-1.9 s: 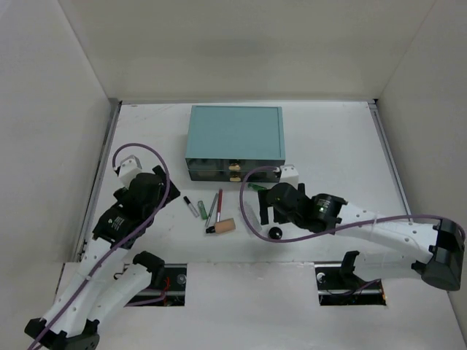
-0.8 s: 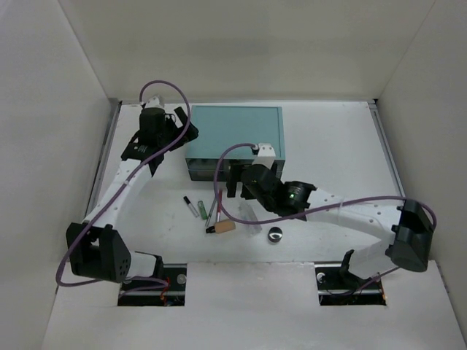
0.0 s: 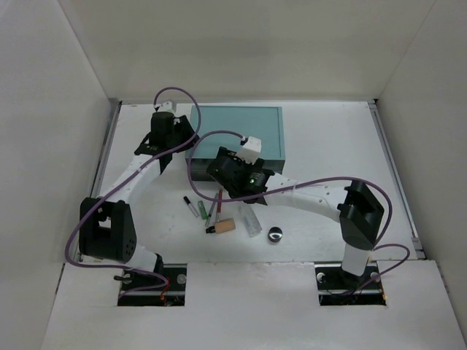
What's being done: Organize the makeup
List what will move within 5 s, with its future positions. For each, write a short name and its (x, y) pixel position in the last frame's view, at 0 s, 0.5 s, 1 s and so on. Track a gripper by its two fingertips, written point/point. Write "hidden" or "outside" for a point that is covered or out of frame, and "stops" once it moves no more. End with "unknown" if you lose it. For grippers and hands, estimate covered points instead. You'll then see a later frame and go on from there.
teal makeup organizer box: (235, 142) (235, 142) (238, 141) (239, 140) (240, 140) (240, 139) (241, 138) (243, 138) (245, 137) (246, 136) (250, 135)
clear upper drawer with gold knob: (235, 153) (235, 153) (238, 151) (239, 150) (240, 150) (241, 149) (242, 149) (244, 149) (250, 170) stops
clear lower drawer with gold knob: (235, 166) (235, 166) (238, 164) (239, 163) (240, 162) (241, 162) (242, 161) (244, 160) (247, 160) stops
left gripper: (184, 116)/(198, 139) (182, 117)/(197, 141) (183, 117)/(197, 142) (184, 117)/(198, 143) (184, 117)/(198, 143) (185, 117)/(198, 143) (186, 117)/(199, 143) (188, 118)/(201, 143) (190, 118)/(202, 143) (192, 115)/(203, 140) (198, 111)/(206, 134)
right gripper: (225, 172)/(241, 176) (228, 171)/(240, 174) (229, 179)/(238, 181) (234, 177)/(243, 178) (238, 169)/(246, 170) (238, 166)/(245, 167) (240, 166)/(246, 167) (244, 168)/(249, 168) (249, 190)/(255, 190) (250, 200)/(257, 200) (243, 228)/(257, 224)

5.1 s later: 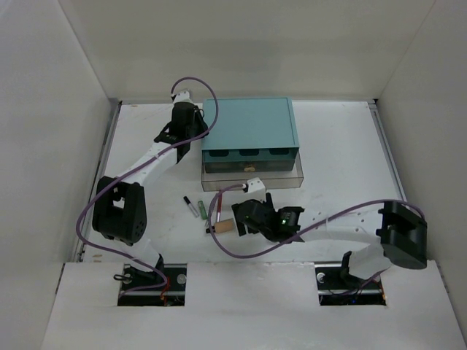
beige foundation bottle with black cap: (221, 227) (221, 227) (221, 227) (221, 227) (221, 227) (221, 227) hidden hidden hidden hidden (237, 165)
right gripper: (241, 235)/(258, 230) (245, 228)/(258, 223) (239, 256)/(249, 250) (242, 198)/(251, 191) (243, 175)/(255, 165) (215, 227)/(236, 240) (204, 240)/(232, 247) (206, 228)/(230, 234) (227, 183)/(242, 193) (227, 168)/(243, 184) (238, 225)/(255, 237)

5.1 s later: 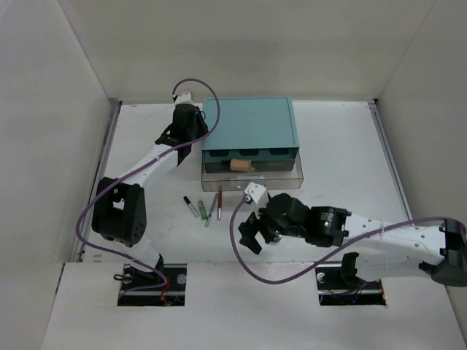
clear upper drawer with gold knob: (252, 170) (252, 170) (252, 170) (252, 170) (252, 170) (252, 169) (251, 159) (250, 146) stops
right gripper: (242, 241)/(259, 252) (260, 242)/(276, 242) (263, 225)/(278, 223) (259, 190)/(275, 191) (264, 185)/(278, 186) (258, 197)/(267, 199) (248, 182)/(255, 181) (246, 170)/(254, 170) (244, 175)/(255, 175) (244, 174)/(254, 174) (246, 178)/(253, 178)

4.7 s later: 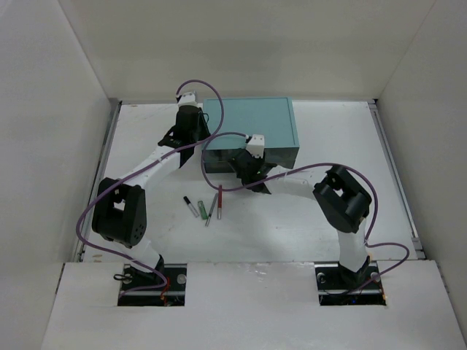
clear lower drawer with gold knob: (250, 157) (250, 166) (247, 185) (247, 188) stops
small green tube: hidden hidden hidden hidden hidden hidden (268, 255) (268, 247) (262, 214) hidden hidden
red lip gloss with silver cap: (220, 202) (220, 202) (218, 221) (219, 224) (220, 227) (220, 227) (220, 227) (220, 227) (220, 227) (220, 227) hidden
thin grey makeup pencil: (212, 210) (212, 210) (209, 222) (208, 224) stops
clear tube with black cap: (191, 206) (191, 206) (191, 206) (188, 209) (184, 211) stops
right gripper: (246, 172)/(252, 172) (247, 182)/(253, 182) (242, 205)/(249, 205) (241, 241)/(253, 236) (243, 272)/(260, 262) (251, 270)/(264, 261) (260, 260)/(270, 255) (262, 250)/(271, 245) (256, 214)/(265, 211) (240, 198)/(252, 196) (220, 220)/(234, 219)

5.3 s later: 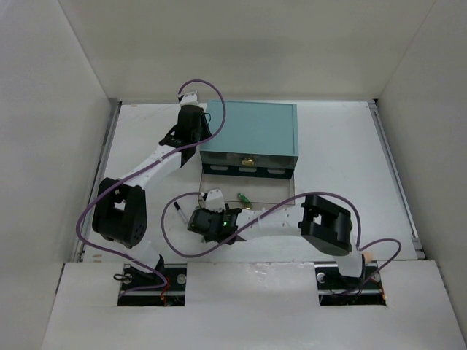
small green tube: (201, 215) (199, 215) (195, 216) (192, 218) (190, 219) hidden hidden (190, 219) (190, 219) (190, 219) hidden
red lip gloss with silver cap: hidden hidden hidden (223, 217) hidden hidden (258, 184) (253, 186) (248, 187) hidden (244, 189)
thin grey makeup pencil: (208, 226) (208, 226) hidden (206, 227) (207, 226) (207, 226) (207, 226) (211, 217) (218, 202) hidden (222, 188)
right gripper: (209, 234)/(224, 234) (211, 233)/(222, 232) (216, 229)/(224, 227) (227, 215)/(235, 212) (235, 199)/(246, 196) (215, 223)/(227, 218) (202, 238)/(213, 233) (211, 227)/(218, 223) (220, 212)/(229, 208) (220, 209)/(232, 206) (191, 244)/(203, 237)

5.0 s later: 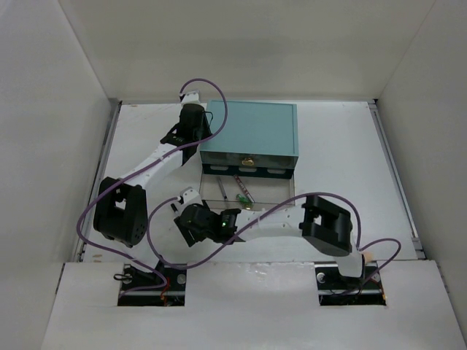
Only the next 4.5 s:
thin grey makeup pencil: (222, 188) (222, 188) (222, 188) hidden hidden (211, 187) stops
clear tube with black cap: (177, 214) (179, 214) (179, 214) (179, 214) (179, 214) (179, 214) hidden hidden (207, 211) hidden
right gripper: (190, 245)/(201, 238) (186, 235)/(198, 230) (187, 226)/(196, 223) (213, 233)/(222, 230) (219, 205)/(229, 202) (199, 228)/(211, 223) (182, 235)/(192, 229) (184, 226)/(192, 223) (222, 227)/(230, 224) (245, 206)/(256, 203)

